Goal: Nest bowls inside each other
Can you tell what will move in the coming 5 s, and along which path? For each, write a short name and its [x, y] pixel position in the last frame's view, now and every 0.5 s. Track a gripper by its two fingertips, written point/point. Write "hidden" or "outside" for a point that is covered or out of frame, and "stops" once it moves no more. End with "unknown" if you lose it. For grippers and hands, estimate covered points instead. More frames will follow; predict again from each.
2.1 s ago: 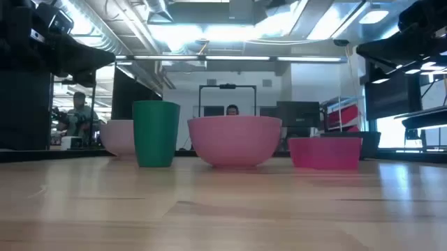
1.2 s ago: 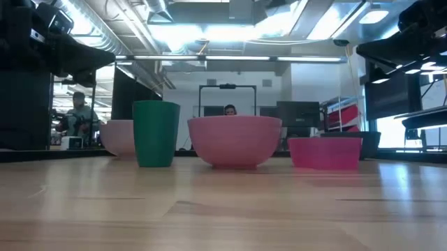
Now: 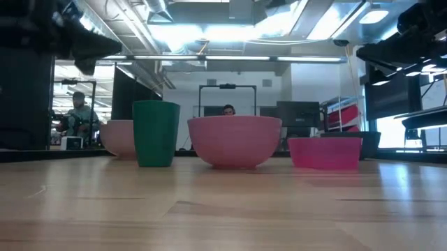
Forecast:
pink plastic bowl: [235, 142] [235, 142] [235, 142] [235, 141] [228, 127] [182, 83] [142, 104] [135, 123] hidden hidden hidden
robot's left gripper: [123, 47]/[123, 46] [203, 57]/[205, 53] [230, 109]/[233, 107] [226, 135]/[229, 134] [238, 109]/[238, 109] [168, 84]/[168, 84] [127, 107]/[127, 107] [125, 122]/[125, 122] [120, 124]/[124, 123] [139, 107]/[144, 105] [176, 75]/[179, 72]

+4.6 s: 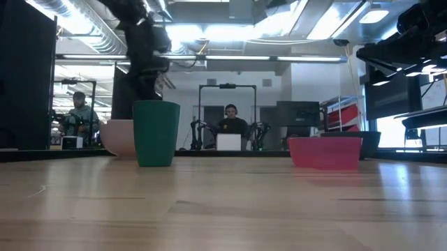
large pale pink bowl: [130, 139] [130, 139] [130, 139] [130, 139] [130, 139] [137, 138] [178, 136] [225, 134] [237, 130] [244, 130] [244, 135]
robot's left gripper: [147, 101]/[151, 100] [181, 69]/[185, 66] [149, 95]/[154, 94] [149, 119]/[154, 118] [145, 133]/[148, 132] [148, 138]/[149, 138] [181, 127]/[181, 127] [230, 124]/[230, 124] [242, 119]/[242, 119] [249, 115]/[250, 115] [250, 117]/[251, 115]
robot's right gripper: [356, 53]/[356, 53] [352, 49]/[352, 49] [350, 53]/[350, 53] [351, 61]/[351, 61] [351, 61]/[351, 61] [351, 61]/[351, 61] [351, 62]/[351, 62] [351, 63]/[351, 63] stops

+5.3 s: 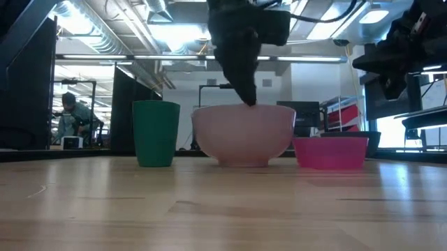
dark grey bowl: [351, 145] [351, 145] [351, 145] [351, 145] [332, 122] [294, 91] [268, 102] [242, 112] [242, 123] stops
robot's left gripper: [251, 105]/[252, 103] [240, 49]/[241, 48] [190, 12]/[191, 10] outside outside outside outside outside stops
robot's right gripper: [351, 61]/[351, 61] [328, 72]/[331, 74] [333, 114]/[338, 112] [335, 136]/[340, 135] [338, 138]/[338, 138] [264, 39]/[264, 39] [249, 78]/[249, 78] [244, 99]/[244, 101] outside/[326, 11] outside outside

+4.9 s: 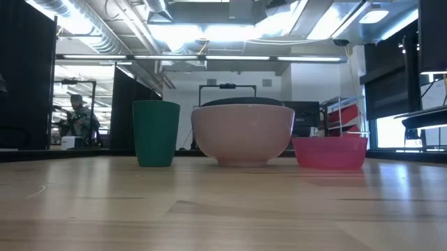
blue-grey bowl: hidden hidden hidden hidden hidden [241, 55] [237, 97] [240, 113] stops
robot's right gripper: outside outside outside outside [327, 37]/[327, 37] [240, 77]/[240, 77] [242, 102]/[243, 102] [249, 88]/[253, 94] [318, 88]/[317, 92] [325, 121]/[329, 123] [328, 134]/[331, 137]

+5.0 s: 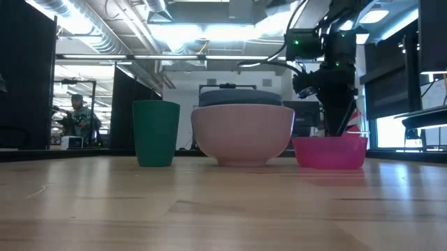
small magenta bowl: [330, 153] [340, 128] [326, 79] [252, 69] hidden hidden hidden hidden hidden hidden hidden
robot's left gripper: outside outside outside outside outside outside [157, 38]/[154, 35] [162, 92]/[159, 91] [161, 106]/[157, 104] [160, 119]/[157, 118] [162, 122]/[162, 122]
robot's right gripper: [328, 134]/[331, 137] [336, 151]/[337, 152] [313, 85]/[313, 85] [241, 71]/[241, 71] [242, 91]/[243, 93] [273, 62]/[273, 75] [319, 20]/[314, 35] [364, 27]/[359, 44] [368, 22]/[363, 39] stops

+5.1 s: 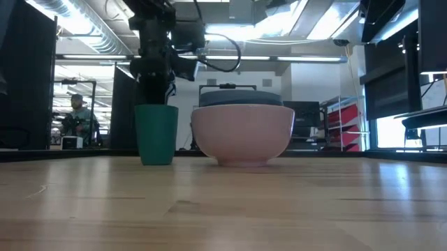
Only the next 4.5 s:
blue cup: hidden hidden hidden hidden hidden hidden hidden [123, 19] [140, 51] [157, 83]
robot's left gripper: [162, 122]/[162, 122] [167, 115]/[166, 114] [81, 22]/[73, 13] outside outside outside outside [146, 33]/[146, 33] [160, 79]/[160, 79] [159, 92]/[159, 92]
robot's right gripper: [368, 23]/[363, 40] [368, 23]/[363, 40] [377, 23]/[364, 39] [374, 21]/[362, 38] [376, 19]/[365, 38] [378, 18]/[366, 37] [378, 20]/[366, 38] [383, 25]/[373, 42] stops

